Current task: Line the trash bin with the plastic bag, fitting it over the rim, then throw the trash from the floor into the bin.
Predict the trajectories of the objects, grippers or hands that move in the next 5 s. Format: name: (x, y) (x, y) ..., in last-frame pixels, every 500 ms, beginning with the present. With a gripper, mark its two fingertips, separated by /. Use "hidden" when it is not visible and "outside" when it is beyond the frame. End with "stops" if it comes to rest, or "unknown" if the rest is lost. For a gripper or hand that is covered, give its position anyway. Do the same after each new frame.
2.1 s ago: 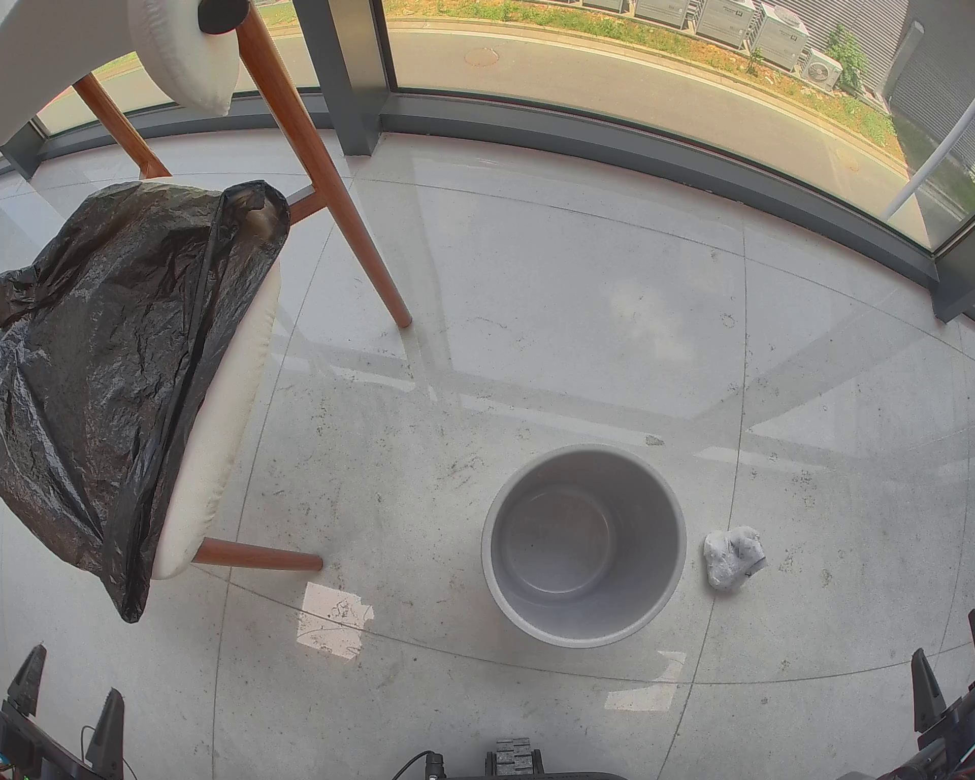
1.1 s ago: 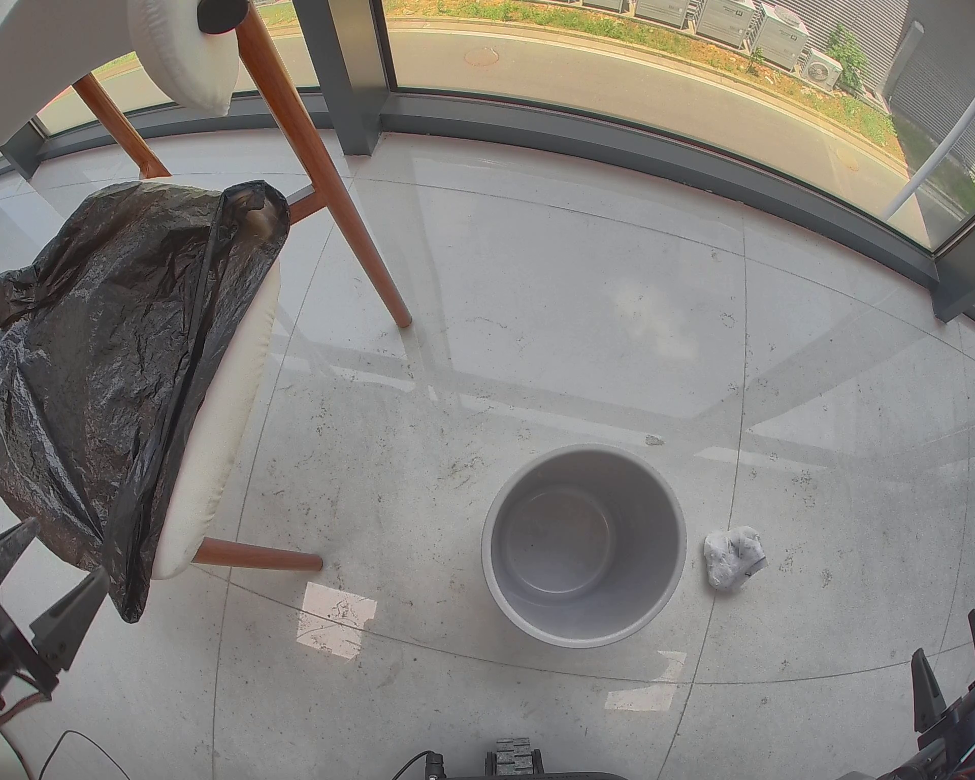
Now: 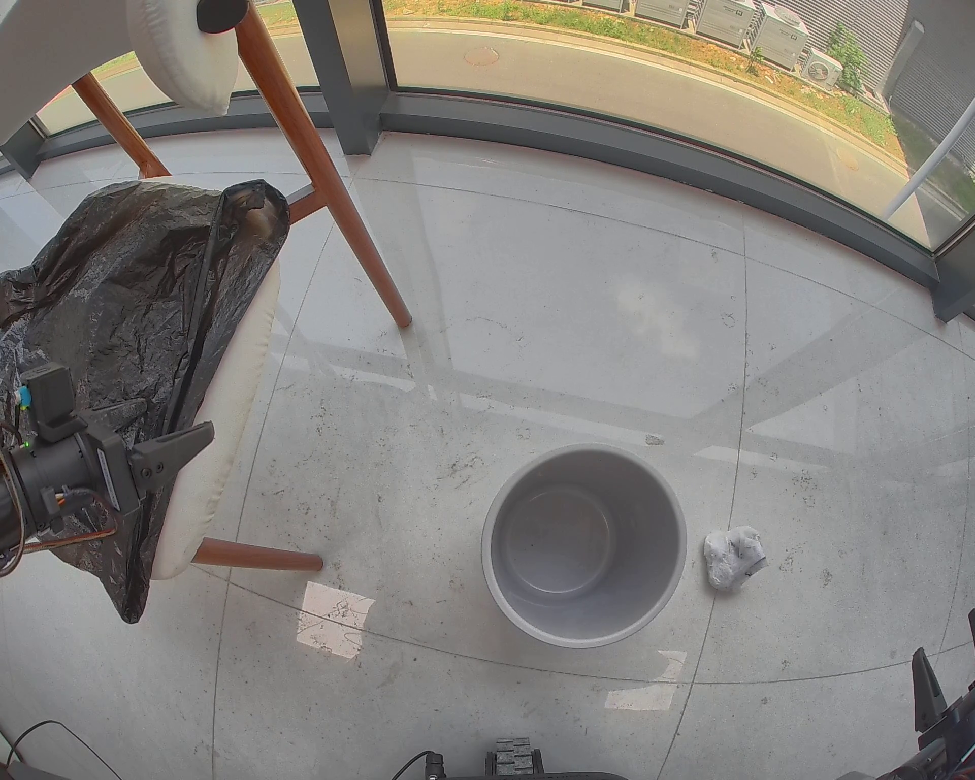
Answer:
black plastic bag: (122, 373) (122, 372) (123, 373) (126, 377) (136, 393) (183, 386) (349, 385) (571, 459) (656, 519) (644, 547) (610, 533)
robot's left gripper: (145, 407)/(209, 429) (153, 387)/(220, 407) (178, 401)/(184, 403) (186, 380)/(191, 380) (193, 387)/(194, 384) (203, 432)/(199, 431) (402, 407)/(399, 404) (747, 421)/(756, 418) (778, 510)/(786, 508) (729, 493)/(736, 491) (681, 458)/(687, 455)

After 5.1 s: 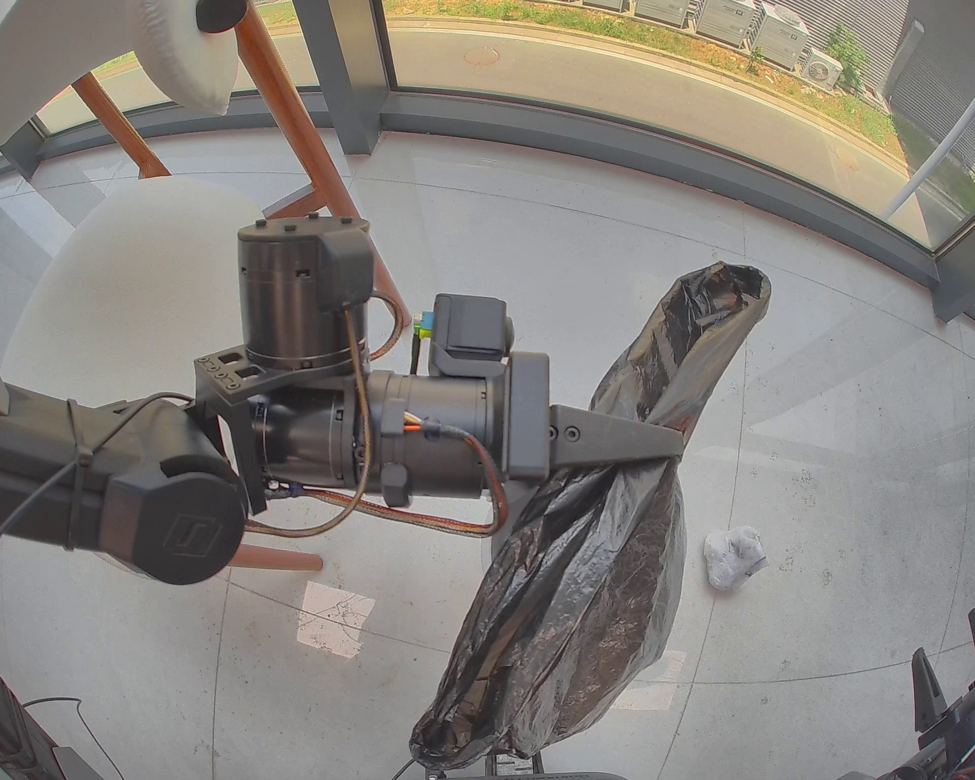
black plastic bag: (603, 530) (593, 491) (625, 506) (622, 530) (629, 551) (601, 538) (588, 531) (586, 530) (582, 535) (588, 533) (600, 524)
robot's left gripper: (672, 446)/(677, 443) (655, 452)/(661, 452) (692, 495)/(698, 497) (683, 552)/(690, 556) (688, 586)/(694, 591) (657, 559)/(664, 563) (647, 547)/(654, 551) (647, 548)/(654, 552) (647, 548)/(654, 552) (641, 537)/(649, 541) (582, 517)/(687, 548)
robot's right gripper: (919, 650)/(970, 616) (919, 650)/(970, 616) (918, 651)/(970, 616) (919, 650)/(970, 616) (973, 577)/outside (888, 478)/(903, 517) (701, 529)/(772, 564) (662, 443)/(733, 490) (675, 488)/(678, 490) (660, 457)/(663, 459) (686, 424)/(689, 425)

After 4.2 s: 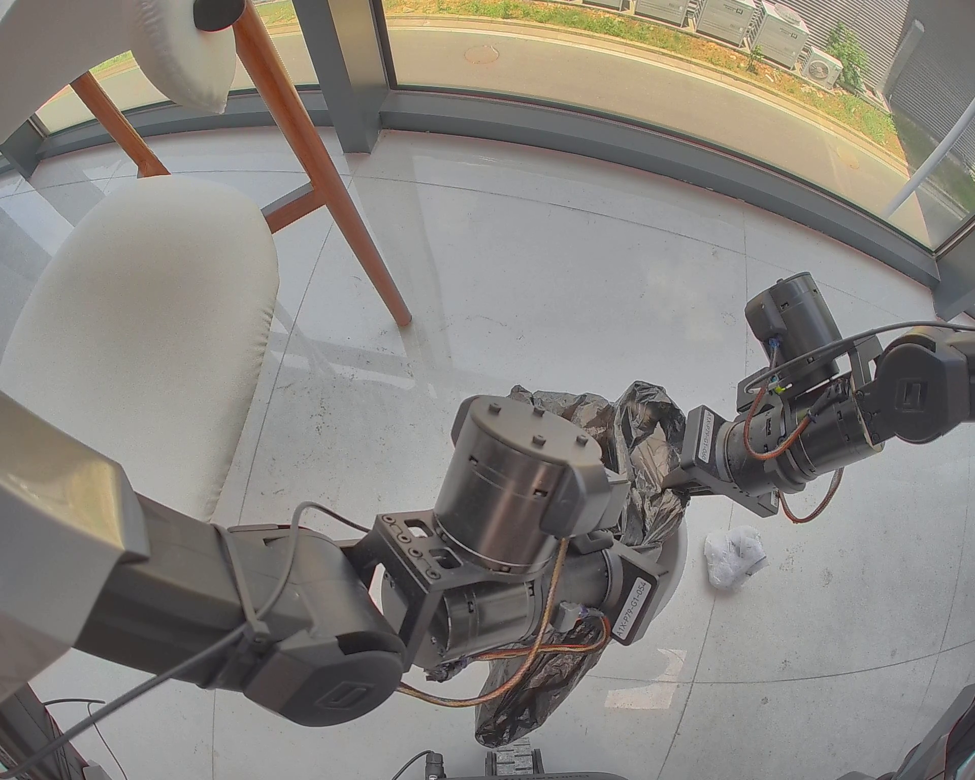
black plastic bag: (580, 538) (593, 529) (605, 520) (617, 512) (618, 504) (619, 504) (623, 514) stops
robot's left gripper: (647, 547)/(654, 551) (618, 524)/(673, 550) (584, 514)/(690, 543) (622, 512)/(724, 533) (647, 527)/(726, 545) (678, 543)/(682, 544) (578, 530)/(582, 531) (548, 510)/(553, 511) (601, 521)/(702, 535) (631, 528)/(725, 542) (666, 540)/(671, 541)
robot's right gripper: (665, 490)/(668, 491) (670, 436)/(674, 437) (688, 426)/(691, 427) (688, 439)/(691, 440) (690, 428)/(693, 429) (692, 428)/(695, 429) (703, 450)/(705, 450) (697, 457)/(700, 457) (695, 455)/(698, 456) (696, 454)/(699, 455) (693, 442)/(696, 443)

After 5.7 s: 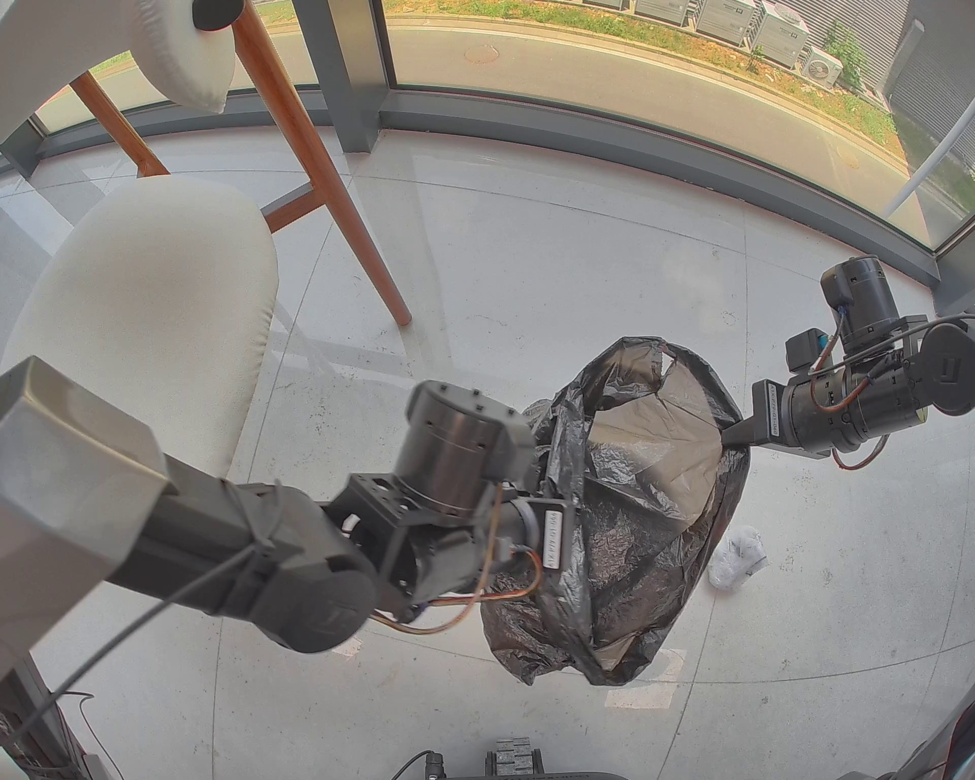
black plastic bag: (614, 510) (636, 514) (646, 515) (646, 516) (643, 516) (640, 516) (645, 515) (647, 516) (644, 515) (637, 507) (629, 512)
robot's left gripper: (548, 517)/(552, 517) (502, 486)/(507, 486) (561, 466)/(566, 465) (545, 481)/(549, 480) (584, 495)/(665, 494) (633, 480)/(720, 488) (650, 497)/(732, 507) (631, 507)/(713, 516) (656, 514)/(669, 515) (631, 491)/(635, 491) (536, 491)/(540, 490)
robot's right gripper: (725, 444)/(728, 444) (746, 448)/(749, 448) (771, 454)/(773, 455) (741, 465)/(743, 465) (733, 462)/(736, 463) (733, 457)/(735, 458) (725, 446)/(728, 447) (725, 448)/(728, 449) (723, 447)/(726, 448) (726, 448)/(729, 449) (724, 457)/(726, 457)

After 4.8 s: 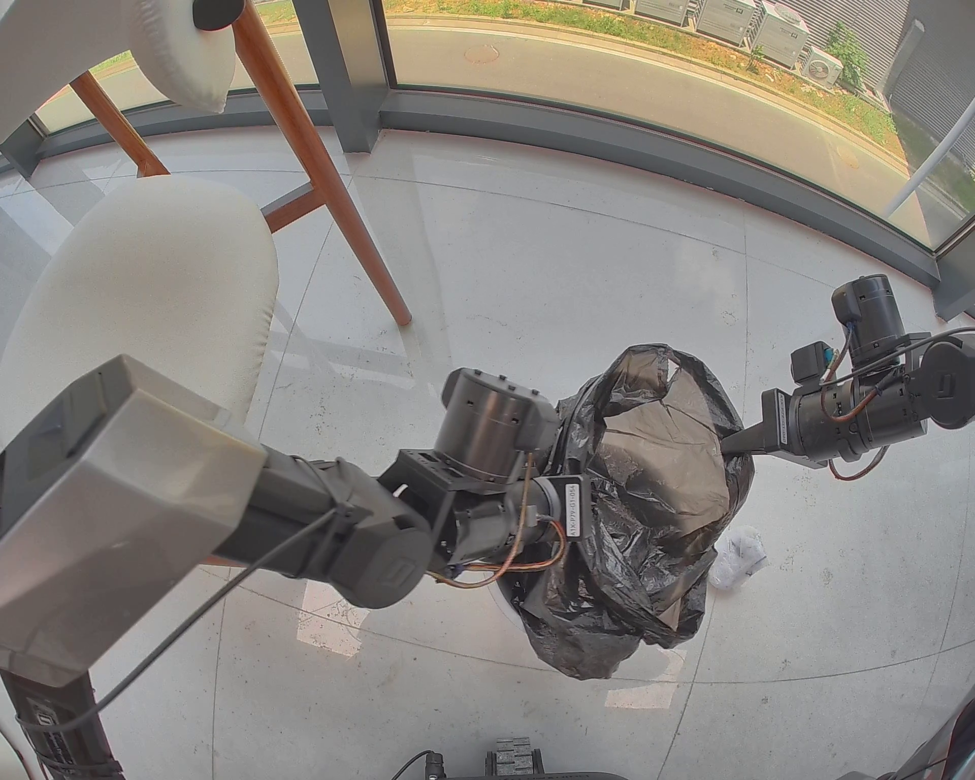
black plastic bag: (628, 512) (631, 512) (628, 518) (628, 518) (629, 517) (632, 517) (632, 515) (626, 516) (612, 533) (625, 527) (602, 521)
robot's left gripper: (568, 501)/(572, 500) (511, 492)/(515, 492) (577, 478)/(605, 474) (601, 488)/(689, 478) (608, 497)/(692, 489) (595, 488)/(675, 478) (626, 476)/(633, 474) (574, 499)/(578, 498) (508, 488)/(512, 486) (550, 461)/(553, 459) (527, 457)/(531, 455)
robot's right gripper: (723, 452)/(726, 453) (739, 441)/(741, 442) (726, 460)/(729, 461) (727, 464)/(729, 465) (728, 459)/(730, 460) (729, 458)/(731, 459) (730, 458)/(732, 458) (734, 455)/(737, 456) (736, 453)/(738, 454) (746, 454)/(748, 455) (709, 473)/(722, 477)

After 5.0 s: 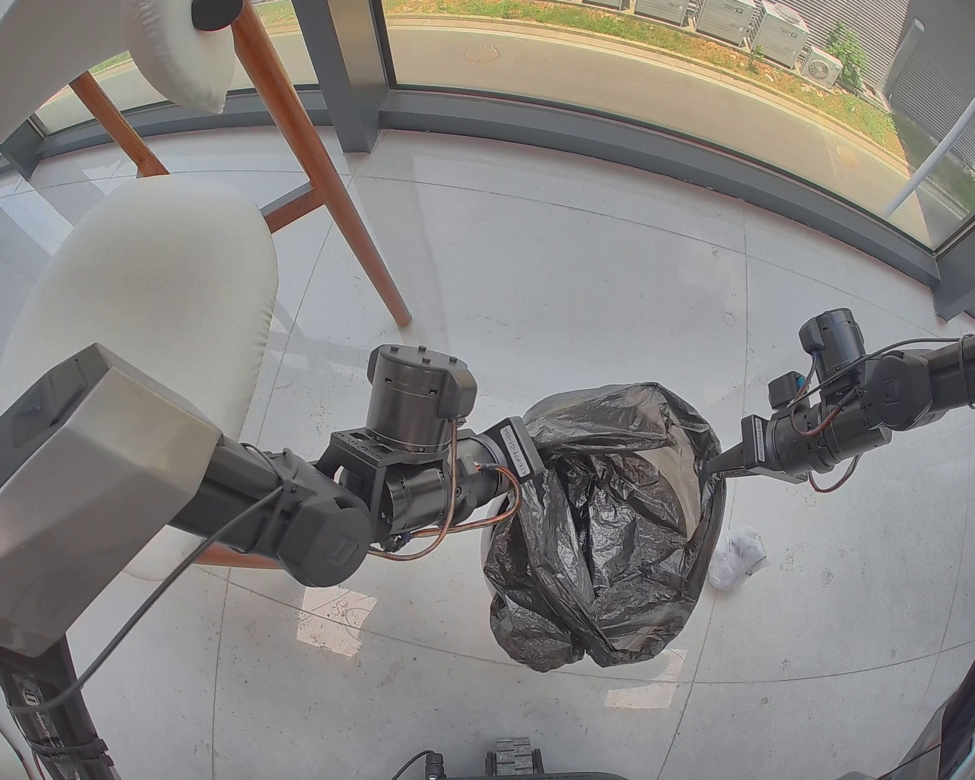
black plastic bag: (602, 521) (595, 519) (595, 496) (590, 442) (583, 416) (575, 403) (579, 408) stops
robot's left gripper: (527, 457)/(531, 455) (536, 432)/(539, 430) (541, 443)/(544, 441) (520, 377)/(522, 375) (500, 353)/(503, 351) (474, 321)/(477, 319) (438, 371)/(491, 317) (471, 446)/(535, 389) (508, 429)/(568, 363) (530, 453)/(591, 396) (555, 436)/(594, 399)
robot's right gripper: (709, 473)/(722, 477) (715, 471)/(767, 485) (729, 461)/(780, 476) (742, 453)/(793, 468) (748, 474)/(798, 484) (752, 480)/(802, 489) (755, 488)/(804, 496) (759, 499)/(808, 506) (761, 503)/(810, 509) (762, 514)/(811, 520) (763, 515)/(812, 523)

